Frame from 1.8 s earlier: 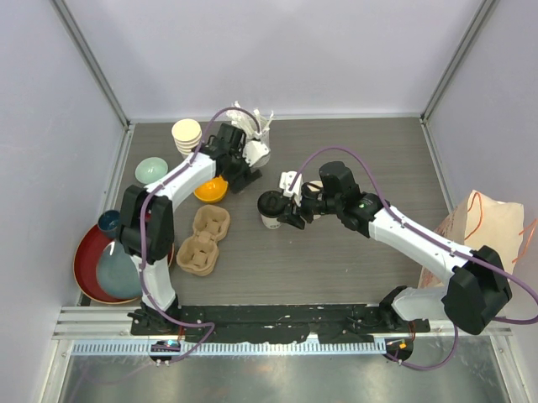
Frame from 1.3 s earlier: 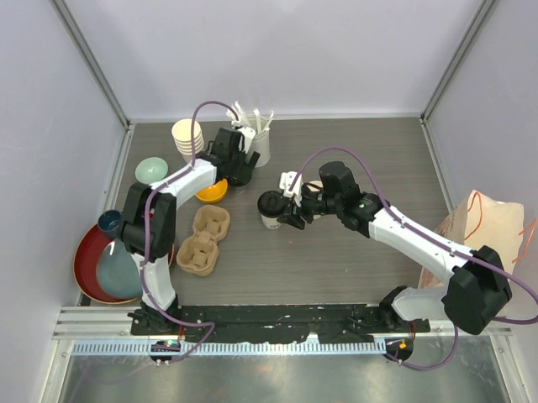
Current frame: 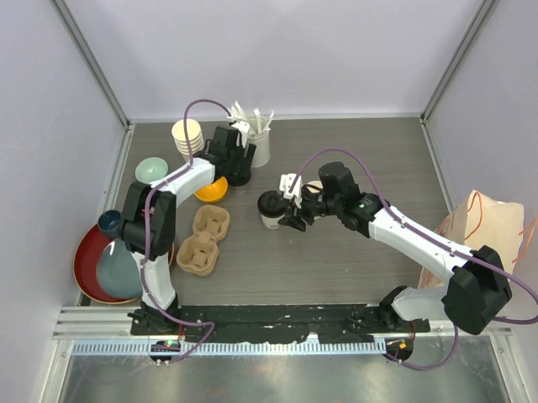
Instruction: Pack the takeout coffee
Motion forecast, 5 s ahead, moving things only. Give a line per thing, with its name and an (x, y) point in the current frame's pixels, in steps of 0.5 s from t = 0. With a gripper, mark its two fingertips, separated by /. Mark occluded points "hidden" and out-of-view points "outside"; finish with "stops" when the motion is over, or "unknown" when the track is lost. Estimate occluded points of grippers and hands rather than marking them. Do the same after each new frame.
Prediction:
black cup lid: (237, 171) (237, 171) (237, 171) (237, 171) (237, 171) hidden hidden hidden hidden hidden (303, 163)
robot's left gripper: (224, 161)/(245, 167) (221, 159)/(242, 165) (225, 169)/(247, 173) (218, 186)/(241, 183) (219, 189)/(242, 183) (220, 190)/(243, 183) (220, 189)/(243, 182) (221, 189)/(243, 182) (219, 177)/(245, 172) (221, 154)/(249, 152) (241, 153)/(265, 153)
robot's right gripper: (279, 222)/(281, 206) (278, 222)/(281, 206) (274, 213)/(277, 196) (229, 202)/(227, 186) (226, 216)/(222, 200) (226, 211)/(224, 196) (228, 204)/(227, 195) (229, 200)/(229, 199) (229, 192)/(229, 190) (244, 183)/(245, 181) (301, 172)/(302, 171)

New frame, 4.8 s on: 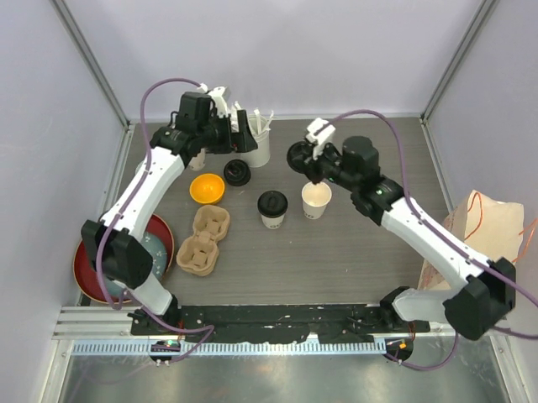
black cup lid: (301, 157) (308, 177) (315, 194) stops
robot's left gripper: (232, 146)/(257, 145) (262, 157)/(286, 161) (265, 160)/(288, 165) (265, 161)/(289, 166) (268, 163)/(291, 169) (271, 165)/(294, 171) (272, 165)/(294, 172) (296, 171)/(305, 175) (301, 181)/(309, 184) (304, 184)/(310, 186) (307, 188)/(311, 188)
robot's right gripper: (293, 161)/(294, 159) (303, 187)/(304, 186) (307, 195)/(308, 194) (308, 194)/(309, 193) (307, 196)/(308, 195) (306, 197)/(309, 195) (301, 199)/(311, 190) (325, 172)/(336, 171) (328, 181)/(334, 182) (326, 187)/(330, 188) (327, 187)/(329, 187)

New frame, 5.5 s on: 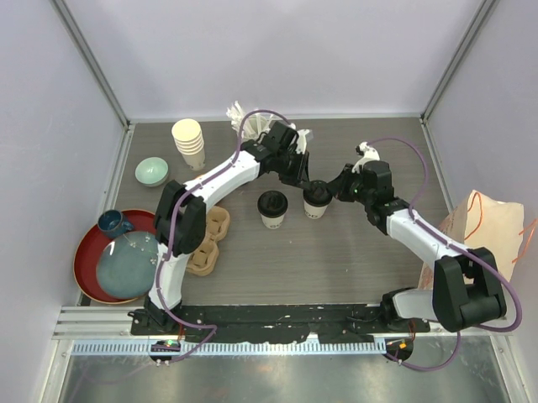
robot's left gripper: (308, 190)/(310, 190) (308, 191)/(313, 192) (305, 190)/(315, 193) (317, 178)/(326, 181) (315, 185)/(324, 188) (315, 186)/(323, 189) (315, 186)/(323, 189) stops
robot's right gripper: (328, 187)/(329, 187) (328, 190)/(330, 191) (324, 187)/(335, 187) (320, 199)/(327, 192) (317, 220)/(320, 212) (320, 210)/(322, 199) (324, 213)/(324, 203) (322, 210)/(322, 200) (321, 210)/(320, 201) (320, 210)/(319, 204) (320, 211)/(319, 206)

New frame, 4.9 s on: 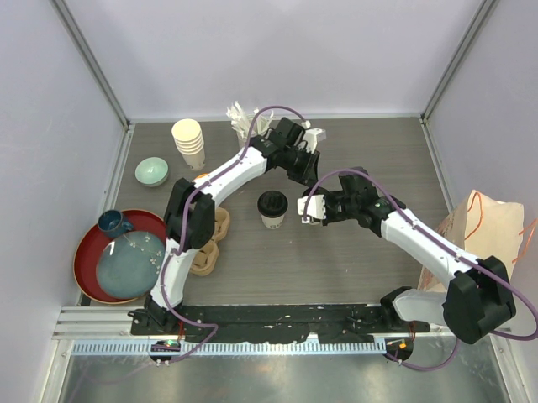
white paper cup: (316, 207) (316, 207) (317, 207) (318, 207) (318, 207) (318, 207) (327, 198) (342, 169) (347, 163) stops
black cup lid: (317, 199) (317, 199) (319, 200) (319, 200) (319, 200) (319, 200) (328, 190) (344, 162) (349, 154) stops
robot's left gripper: (316, 189)/(319, 189) (314, 187)/(320, 189) (316, 180)/(325, 183) (298, 172)/(310, 176) (248, 171)/(262, 178) (239, 182)/(254, 188) (240, 183)/(254, 189) (240, 183)/(254, 189) (239, 183)/(253, 189) (238, 183)/(251, 189) (224, 179)/(238, 183)
robot's right gripper: (320, 211)/(319, 205) (319, 210)/(319, 201) (318, 212)/(319, 199) (311, 195)/(318, 182) (307, 199)/(322, 191) (309, 201)/(317, 197) (315, 197)/(317, 196) (336, 162)/(338, 161) (339, 153)/(343, 152) (328, 147)/(348, 139) (270, 211)/(272, 190)

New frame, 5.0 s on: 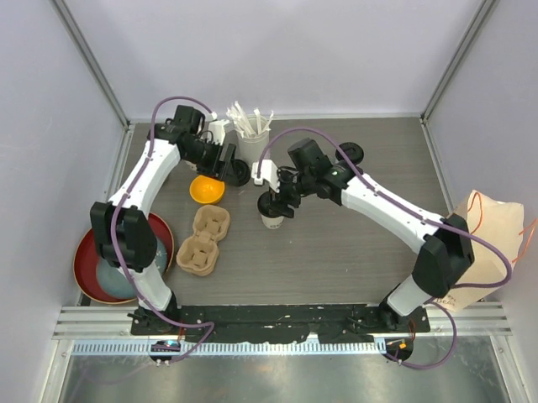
white coffee cup with black lid: (272, 209) (272, 209) (277, 189) (300, 163) (306, 157) stops
paper bag with orange handles: (472, 249) (472, 249) (472, 249) (472, 249) (472, 249) (472, 249) (472, 249) (472, 249) (453, 241) (381, 213) (323, 214)
robot's left gripper: (224, 179)/(238, 183) (224, 179)/(238, 182) (224, 179)/(238, 182) (224, 179)/(237, 182) (224, 179)/(238, 182) (224, 179)/(237, 182) (217, 176)/(232, 181) (206, 180)/(222, 186) (204, 180)/(220, 187) (201, 179)/(218, 188) (194, 179)/(211, 187)
robot's right gripper: (270, 213)/(271, 192) (268, 211)/(268, 203) (275, 195)/(275, 195) (298, 154)/(299, 153) (295, 156)/(306, 148) (349, 111)/(383, 104) (435, 153)/(476, 166) (455, 193)/(497, 202) (467, 198)/(468, 198) (392, 184)/(392, 184) (319, 175)/(319, 175)

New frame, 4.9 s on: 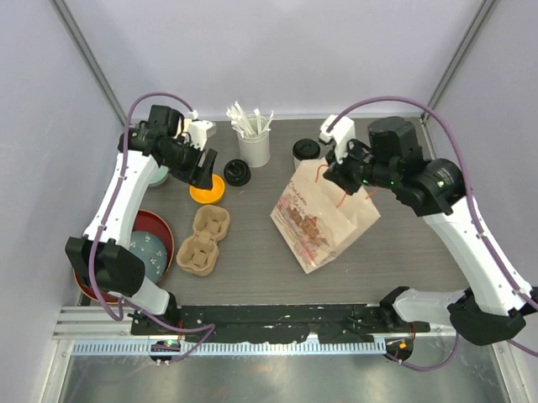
paper bag with orange handles: (324, 214) (309, 218) (300, 220) stops
brown cardboard cup carrier: (203, 240) (203, 240) (203, 240) (203, 240) (205, 241) (207, 238) (204, 230) (202, 222) (202, 224) (203, 234) (206, 224)
robot's left gripper: (195, 178)/(212, 187) (185, 208)/(201, 215) (179, 238)/(191, 245) (182, 240)/(190, 244) (189, 244)/(189, 244) (192, 237)/(192, 237) (191, 228)/(191, 228) (188, 225)/(189, 225) (187, 226)/(188, 226) (189, 237)/(189, 237) (190, 226)/(190, 226)
robot's right gripper: (324, 175)/(324, 174) (287, 194)/(289, 182) (287, 199)/(293, 172) (291, 203)/(296, 176) (291, 203)/(297, 176) (291, 204)/(298, 175) (290, 204)/(298, 174) (290, 204)/(299, 174) (289, 202)/(298, 172) (289, 202)/(298, 172) (284, 193)/(297, 162)

